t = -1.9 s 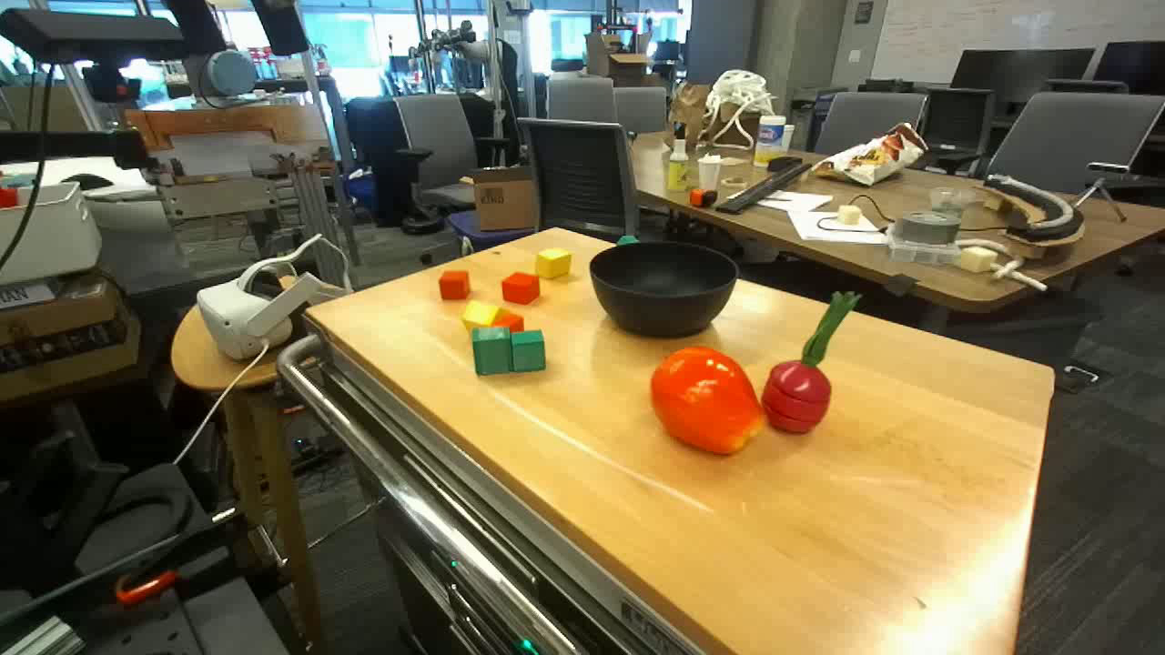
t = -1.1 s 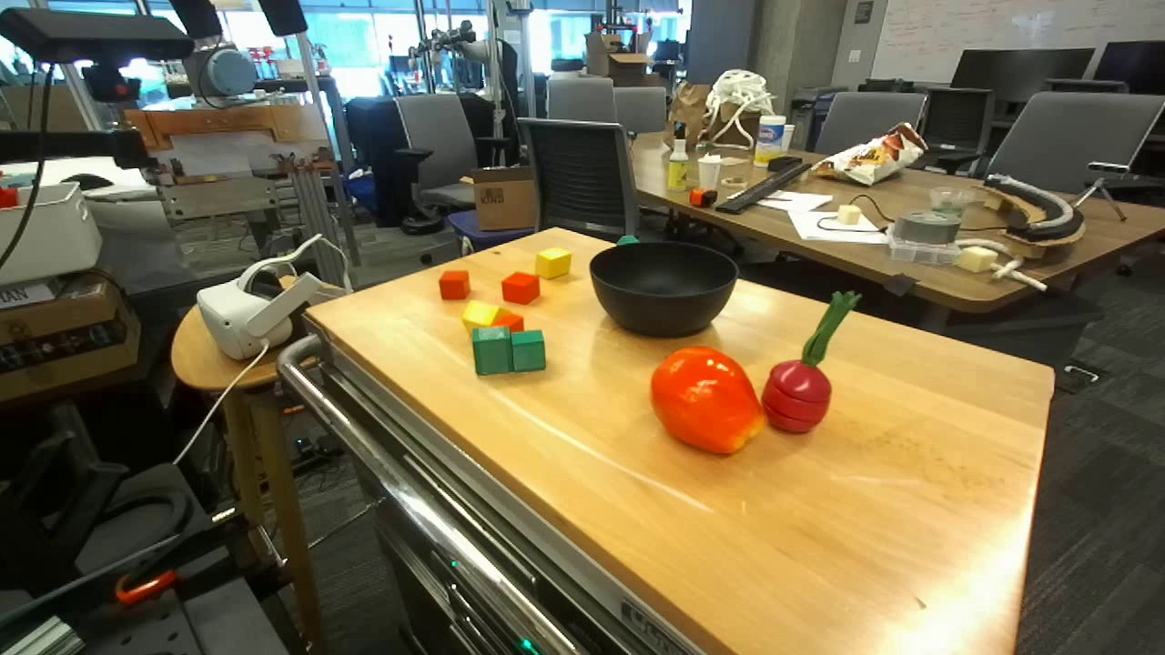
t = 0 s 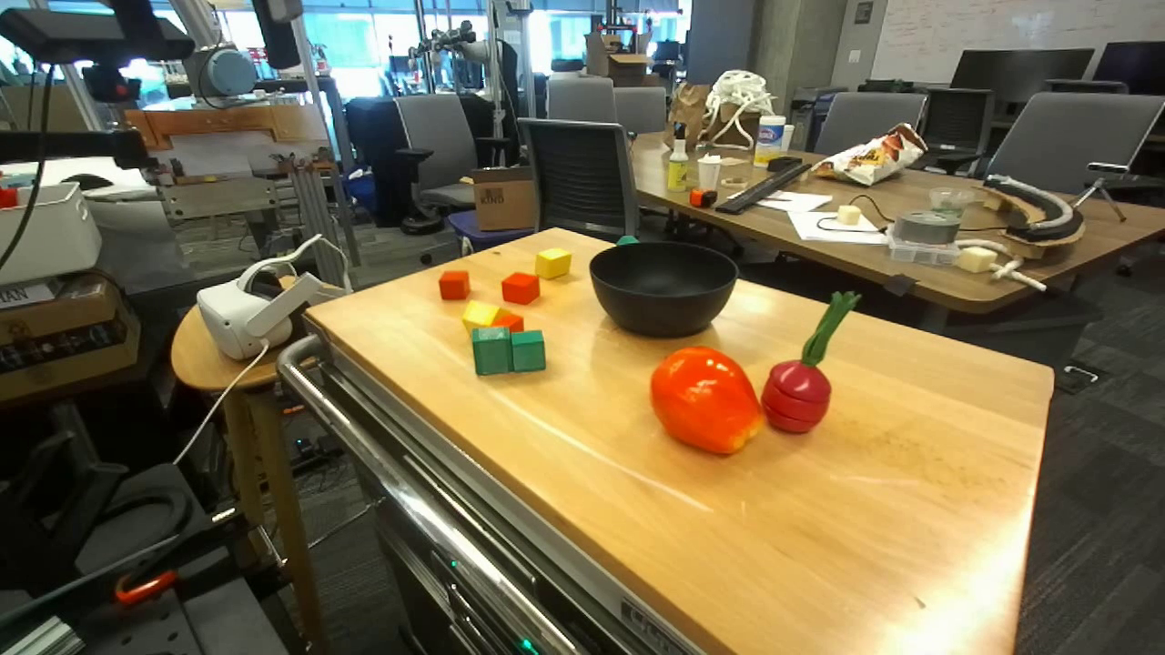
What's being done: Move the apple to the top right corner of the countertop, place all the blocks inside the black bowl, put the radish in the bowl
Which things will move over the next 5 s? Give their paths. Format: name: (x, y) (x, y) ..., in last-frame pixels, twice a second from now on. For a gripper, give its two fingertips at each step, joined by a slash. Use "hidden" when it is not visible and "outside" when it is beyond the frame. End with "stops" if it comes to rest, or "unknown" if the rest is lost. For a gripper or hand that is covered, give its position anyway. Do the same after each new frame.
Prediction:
orange-red toy apple: (706, 400) (706, 400) (706, 400) (706, 400) (706, 400) (706, 400) (706, 400) (706, 400) (697, 391) (686, 379) (691, 362)
gripper: (281, 65)/(157, 53) (338, 24)/(234, 15) (453, 36)/(369, 25) (494, 48)/(413, 41) (683, 170)/(596, 147) (702, 306)/(623, 267) (714, 336)/(632, 295) (708, 397)/(632, 344) (713, 399)/(636, 350) (692, 404)/(635, 367) (693, 401)/(637, 365)

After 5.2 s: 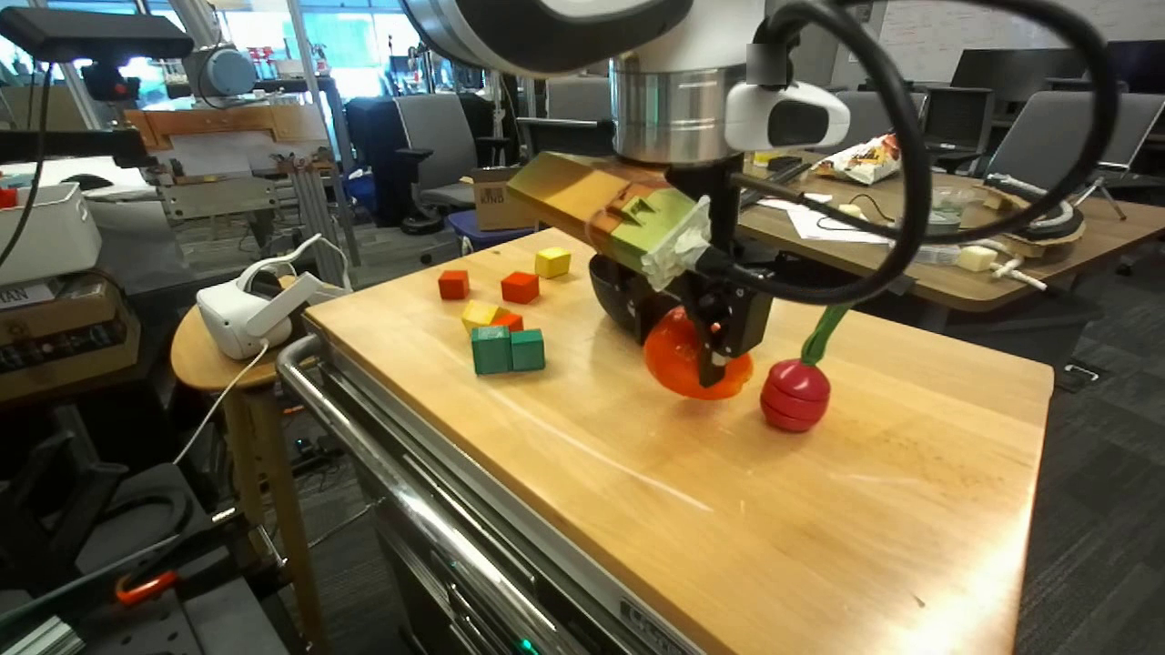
orange-red toy apple: (697, 353) (761, 198) (823, 193) (889, 246) (894, 299) (900, 317) (902, 324) (902, 328) stops
gripper: (706, 384)/(649, 347) (781, 215)/(705, 198) (852, 208)/(771, 203) (920, 256)/(838, 251) (921, 316)/(843, 306) (927, 333)/(849, 321) (929, 338)/(852, 325) (952, 331)/(850, 313) (968, 269)/(862, 238) (929, 151)/(817, 110) (949, 159)/(825, 137)

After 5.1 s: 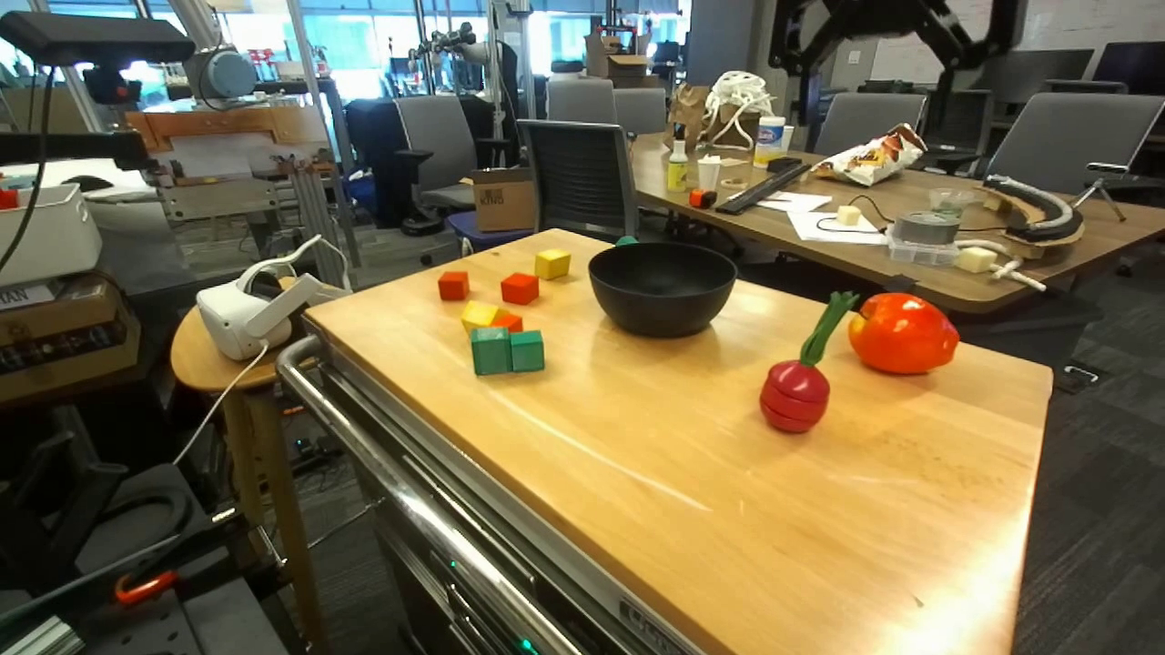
gripper: (933, 127)/(811, 123) (751, 34)/(667, 65) (685, 110)/(612, 124) (679, 126)/(608, 136) (662, 175)/(600, 182) (665, 219)/(608, 223) (639, 254)/(582, 251) (627, 272)/(597, 269) (631, 258)/(587, 255) (638, 248)/(582, 250) (645, 262)/(590, 264)

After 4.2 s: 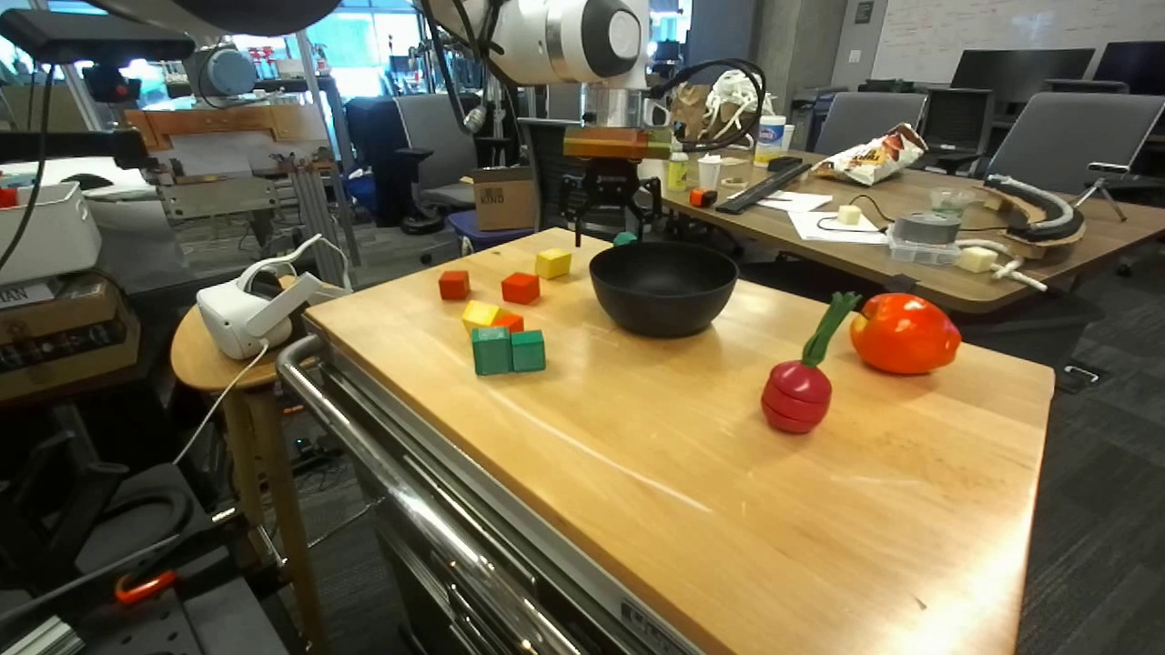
green block: (624, 244) (624, 244) (624, 244) (628, 241) (645, 230) (663, 218) (674, 214) (660, 251) (647, 303) (655, 313) (655, 313)
gripper: (635, 250)/(580, 248) (639, 253)/(583, 255) (649, 261)/(594, 262) (644, 260)/(607, 261) (642, 260)/(615, 260) (679, 234)/(650, 235) (691, 226)/(660, 223) (674, 268)/(643, 259) (655, 322)/(613, 303) (676, 262)/(606, 245) (607, 181)/(539, 179)

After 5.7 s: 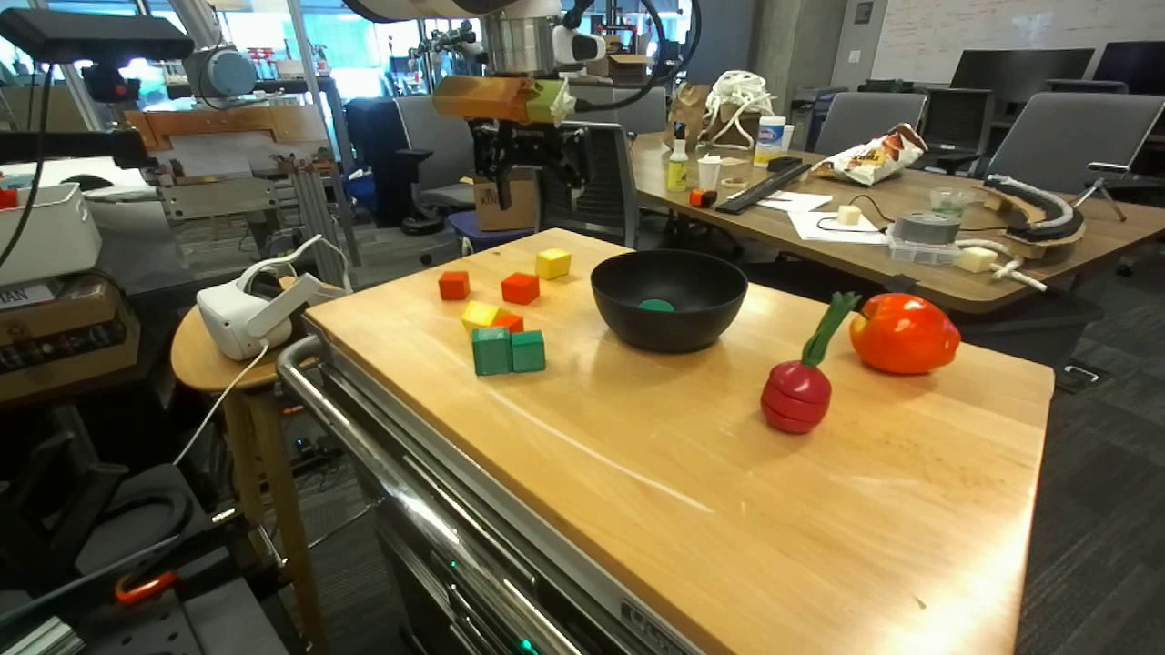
gripper: (568, 216)/(508, 209) (556, 248)/(507, 234) (556, 260)/(534, 253) (561, 250)/(556, 249) (589, 246)/(559, 243) (596, 242)/(543, 245) (604, 262)/(549, 264) (583, 274)/(562, 274) (568, 264)/(565, 265) (573, 248)/(537, 247) (592, 245)/(537, 243)

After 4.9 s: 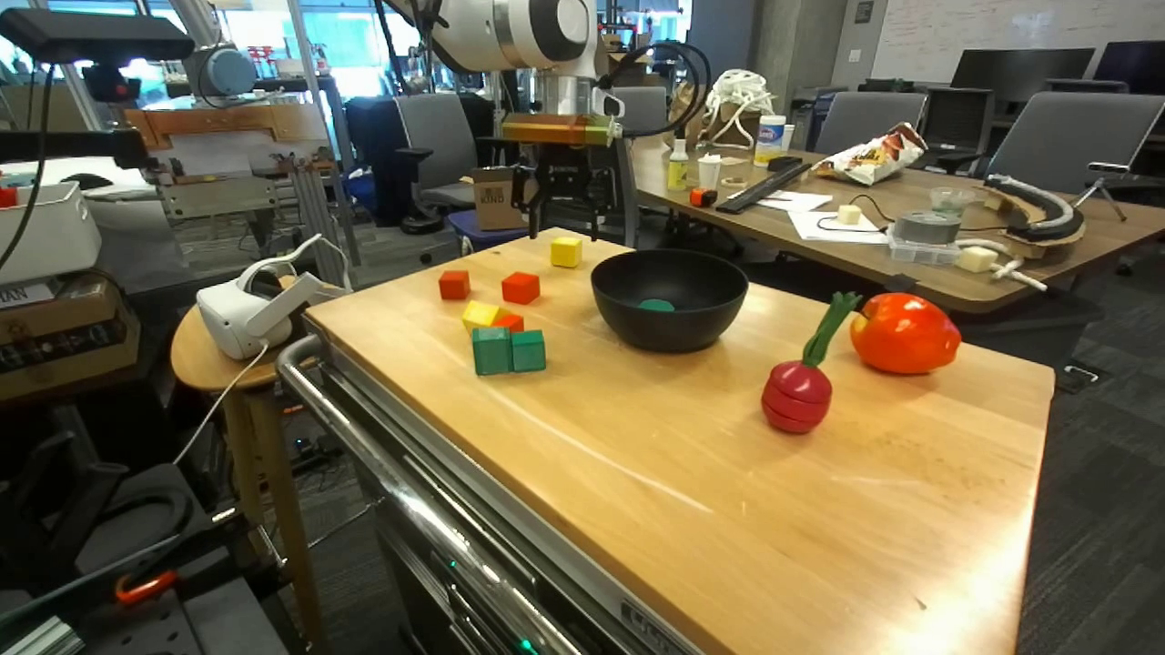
yellow block: (566, 253) (569, 253) (593, 248) (635, 239) (655, 263) (669, 285) (665, 298) stops
gripper: (590, 243)/(534, 240) (595, 265)/(550, 263) (603, 263)/(577, 262) (662, 227)/(632, 232) (695, 226)/(659, 227) (694, 301)/(658, 294) (684, 272)/(625, 262) (594, 224)/(526, 215) (550, 226)/(483, 222) (539, 256)/(475, 250) (541, 271)/(480, 265)

